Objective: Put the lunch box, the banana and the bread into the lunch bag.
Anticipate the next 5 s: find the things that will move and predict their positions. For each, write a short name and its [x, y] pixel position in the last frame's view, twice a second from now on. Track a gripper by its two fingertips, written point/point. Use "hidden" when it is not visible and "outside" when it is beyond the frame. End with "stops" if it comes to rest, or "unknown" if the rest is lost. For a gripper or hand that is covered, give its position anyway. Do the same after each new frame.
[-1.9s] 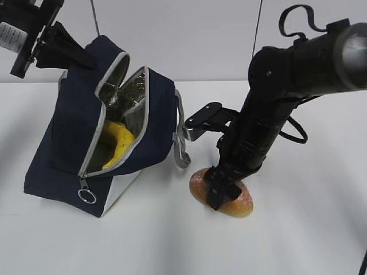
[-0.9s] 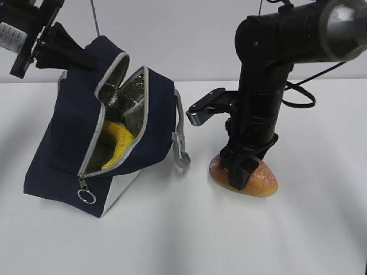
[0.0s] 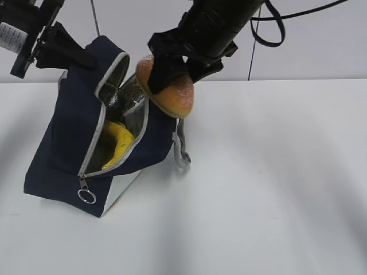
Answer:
bread roll: [165, 87] [136, 96] [123, 98] [129, 105] [132, 122] stops
robot's right gripper: [156, 90]/[178, 87] [123, 96]/[145, 100] [106, 93]/[129, 94] [112, 101]/[139, 96] [112, 90]/[140, 83] [153, 74]/[174, 72] [181, 101]/[202, 97] [182, 116]/[203, 112] [173, 96]/[195, 98] [174, 98]/[190, 108] [167, 115]/[181, 126]

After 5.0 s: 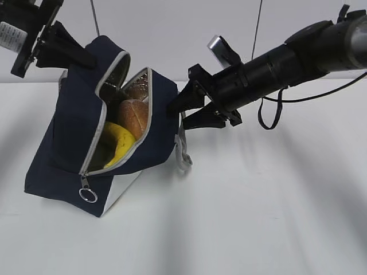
bread roll: [132, 122] [132, 122] [132, 122] [132, 122] [132, 121] [138, 102] [160, 74] [168, 66] [172, 66] [175, 69] [177, 72]
navy lunch bag: [102, 129] [102, 129] [102, 129] [102, 130] [101, 129] [119, 114] [154, 91] [165, 92] [170, 97] [172, 101] [175, 105]
yellow banana: [118, 144] [118, 144] [118, 144] [119, 144] [117, 143] [127, 129] hidden hidden [172, 78] [174, 80] [176, 82]
pale green lunch box: [101, 156] [101, 156] [101, 156] [101, 156] [101, 155] [121, 146] hidden hidden hidden hidden hidden
robot's left gripper: [96, 67]/[96, 67] [96, 67]/[96, 67] [96, 67]/[96, 67] [96, 67]/[96, 67] [96, 67]/[96, 67] [103, 57]/[103, 57] [135, 39]/[135, 39] [150, 47]/[150, 47] [153, 47]/[153, 46] [149, 53]/[149, 52] [138, 66]/[147, 48]
robot's right gripper: [167, 115]/[181, 126] [166, 114]/[173, 121] [164, 114]/[171, 121] [164, 113]/[172, 120] [160, 120]/[163, 123] [157, 90]/[157, 90] [180, 57]/[180, 58] [188, 57]/[188, 57] [190, 59]/[190, 59] [192, 61]/[193, 62] [187, 62]/[201, 68]

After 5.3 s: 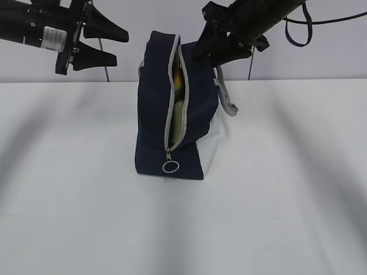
robot's left gripper: [122, 60]/[131, 41] [97, 64]/[110, 50] [68, 64]/[84, 54] [61, 55]/[78, 44] [61, 55]/[78, 44] [61, 56]/[78, 44] [61, 55]/[77, 44] [61, 55]/[77, 44] [61, 55]/[77, 45] [61, 55]/[77, 45] [76, 63]/[92, 56]
robot's right gripper: [192, 61]/[206, 66] [217, 34]/[233, 34] [198, 26]/[217, 21] [214, 54]/[230, 48] [251, 110]/[268, 104] [228, 130]/[244, 122] [194, 171]/[206, 159] [179, 179]/[191, 166] [179, 177]/[188, 165] [172, 184]/[180, 171] [171, 185]/[183, 169]

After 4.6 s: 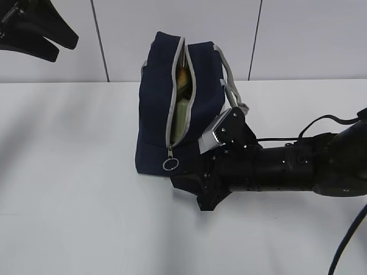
robot's left gripper: [61, 56]/[76, 45] [81, 73]/[97, 67] [103, 95]/[116, 90] stops
robot's right gripper: [172, 183]/[181, 170] [171, 185]/[183, 169] [170, 184]/[181, 168] [165, 182]/[176, 166] [164, 187]/[175, 171] [164, 182]/[175, 166] [162, 190]/[173, 173] [168, 190]/[179, 175] [166, 181]/[178, 166] [158, 181]/[170, 167] [160, 173]/[169, 163]

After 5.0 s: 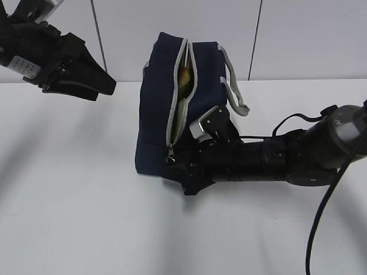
navy lunch bag: [180, 107] [180, 107] [180, 107] [180, 107] [180, 107] [180, 107] [180, 107] [180, 107] [178, 105] [175, 104] [174, 102]
robot's right gripper: [161, 174]/[169, 163] [167, 174]/[174, 166] [170, 168]/[172, 165] [170, 169]/[170, 169] [170, 168]/[170, 168] [168, 165]/[168, 165] [164, 154]/[164, 154] [164, 134]/[164, 134] [160, 109]/[160, 109] [156, 90]/[156, 90] [157, 74]/[157, 74]

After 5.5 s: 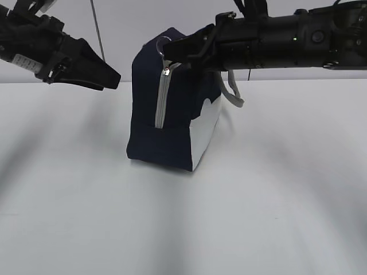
robot's left gripper: [109, 85]/[120, 83] [114, 77]/[124, 76] [115, 75]/[125, 74] [119, 72]/[128, 73] [124, 65]/[135, 68] [137, 63]/[147, 66] [141, 61]/[149, 63] [151, 68]/[156, 69] [153, 72]/[153, 73] [153, 77]/[154, 77] [155, 91]/[155, 91]
robot's right gripper: [165, 52]/[165, 52] [168, 41]/[168, 41] [176, 32]/[176, 32] [175, 27]/[175, 27] [174, 29]/[174, 29] [174, 30]/[174, 30] [174, 30]/[174, 30] [174, 30]/[174, 30] [174, 30]/[174, 30] [175, 21]/[175, 21] [178, 11]/[178, 11]

